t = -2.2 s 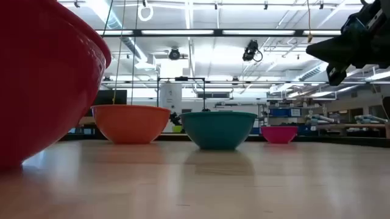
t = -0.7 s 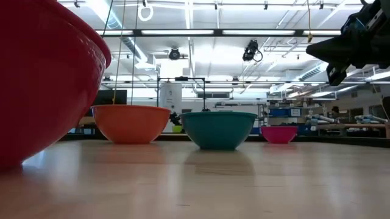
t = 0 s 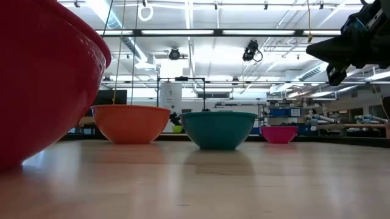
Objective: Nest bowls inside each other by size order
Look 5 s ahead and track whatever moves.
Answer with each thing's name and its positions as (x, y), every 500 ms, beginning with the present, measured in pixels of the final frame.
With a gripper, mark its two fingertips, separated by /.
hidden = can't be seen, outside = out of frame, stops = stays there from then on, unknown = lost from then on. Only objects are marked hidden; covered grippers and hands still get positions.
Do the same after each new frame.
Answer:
orange bowl: (131, 123) (131, 123) (131, 123) (131, 123) (131, 123) (131, 123) (131, 123) (136, 122) (132, 85) (118, 39) (78, 7)
robot's left gripper: (105, 55)/(105, 55) (105, 55)/(105, 55) (105, 43)/(105, 43) (106, 37)/(106, 37) (115, 59)/(115, 59) (119, 70)/(119, 63) (118, 76)/(120, 65) (118, 77)/(120, 65) (121, 43)/(119, 29) (107, 4)/outside (109, 11)/outside
robot's right gripper: (308, 51)/(307, 53) (308, 51)/(307, 53) (309, 20)/(309, 23) (299, 61)/(300, 62) (249, 38)/(249, 39) (198, 61)/(202, 67) (177, 97)/(187, 104) (165, 118)/(176, 124) (170, 119)/(171, 120) (152, 45)/(152, 46) (84, 14)/(85, 16)

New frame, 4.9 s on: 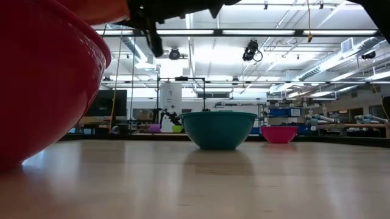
large red bowl: (44, 80) (44, 80) (52, 80) (57, 80) stops
orange bowl: (82, 0) (61, 33) (60, 54) (60, 61) (60, 61) hidden hidden hidden hidden hidden hidden
robot's left gripper: (108, 8)/outside (110, 24)/(111, 11) (110, 25)/(111, 11) (117, 46)/(120, 34) (127, 61)/(133, 50) (122, 67)/(128, 58) (119, 71)/(125, 61) (117, 66)/(123, 54) (115, 62)/(120, 50) (131, 38)/(134, 24) (141, 11)/outside
robot's right gripper: (96, 15)/(97, 17) (84, 34)/(87, 39) (81, 27)/(94, 47) (162, 21)/(172, 36) (99, 9)/(106, 40) (233, 52)/(234, 63) outside/(372, 83) outside outside (321, 83)/(321, 83) (244, 48)/(245, 49)

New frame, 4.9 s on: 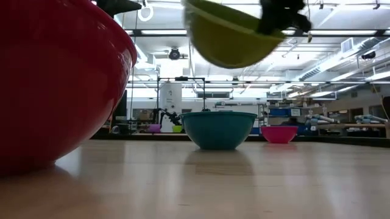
lime green bowl: (232, 33) (190, 68) (173, 51) (137, 31) (89, 2) (78, 6) hidden hidden hidden hidden hidden
robot's left gripper: (141, 10)/outside (152, 47)/(158, 33) (154, 58)/(157, 54) (129, 53)/(130, 51) (91, 27)/(90, 24) (85, 82)/(78, 74) (74, 83)/(53, 53) (77, 76)/(68, 52) (65, 74)/(52, 46) (74, 86)/(72, 69) (81, 52)/(81, 38)
robot's right gripper: (254, 46)/(255, 47) (219, 67)/(220, 67) (202, 49)/(205, 50) (179, 4)/(192, 24) outside/(205, 16) (232, 81)/(246, 86) (245, 120)/(260, 123) (241, 122)/(252, 125) (243, 122)/(250, 124) (242, 122)/(248, 124) (242, 122)/(246, 123)

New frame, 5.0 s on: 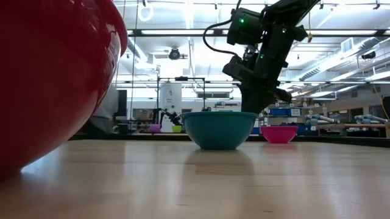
teal bowl: (219, 130) (215, 129) (222, 127) (218, 122) (201, 91) (186, 69) hidden hidden hidden hidden hidden
robot's left gripper: (81, 52)/(81, 38) (86, 50)/(88, 37) (130, 49)/(136, 39) (130, 53)/(136, 43) (154, 67)/(161, 58) (172, 71)/(179, 62) (114, 35)/(114, 34) (36, 59)/(31, 54) (14, 77)/outside (43, 66)/(22, 38) outside
robot's right gripper: (242, 122)/(246, 123) (230, 88)/(230, 88) (225, 93)/(230, 95) (228, 135)/(241, 136) (220, 84)/(221, 84) (208, 65)/(210, 67) outside/(211, 6) (228, 15)/(237, 27) (240, 54)/(250, 60) (268, 107)/(275, 105) (272, 133)/(279, 130)

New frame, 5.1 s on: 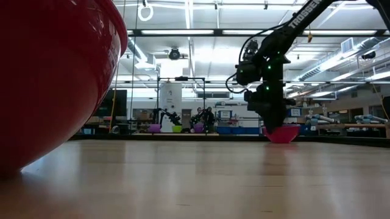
large red bowl: (53, 77) (53, 77) (53, 77) (53, 77) (53, 77) (53, 77) (53, 77) (48, 82) (46, 89) stops
small pink bowl: (281, 134) (273, 126) (212, 79) (136, 26) hidden hidden hidden hidden hidden hidden hidden
robot's left gripper: outside (25, 35)/(14, 13) (83, 34)/(86, 23) (95, 40)/(100, 30) (94, 40)/(100, 31) (92, 36)/(99, 25) (14, 57)/(14, 41) (18, 93)/(18, 94) (72, 60)/(78, 53) (140, 8)/(141, 6) (142, 26)/(142, 26)
robot's right gripper: (271, 135)/(277, 133) (271, 130)/(272, 130) (212, 59)/(212, 60) outside outside outside/(92, 30) (194, 37)/(201, 51) (248, 51)/(254, 66) (248, 29)/(253, 49) outside outside

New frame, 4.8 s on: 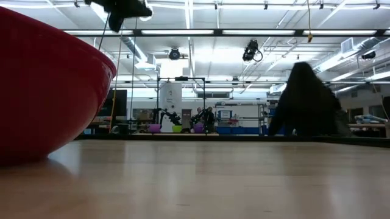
robot's left gripper: (151, 13)/(151, 12) (120, 52)/(120, 52) (104, 52)/(104, 52) (104, 43)/(104, 43) (93, 27)/(93, 27) (102, 43)/(102, 43) (103, 53)/(103, 53) (101, 48)/(101, 48) (98, 40)/(98, 40) (99, 43)/(99, 43) (100, 48)/(100, 48)
robot's right gripper: outside outside outside (298, 6)/(298, 6) (308, 4)/(308, 4) (305, 30)/(305, 30) (302, 30)/(302, 30) (306, 14)/(306, 14) (327, 6)/(327, 6) (320, 20)/(320, 20) (318, 22)/(315, 24)

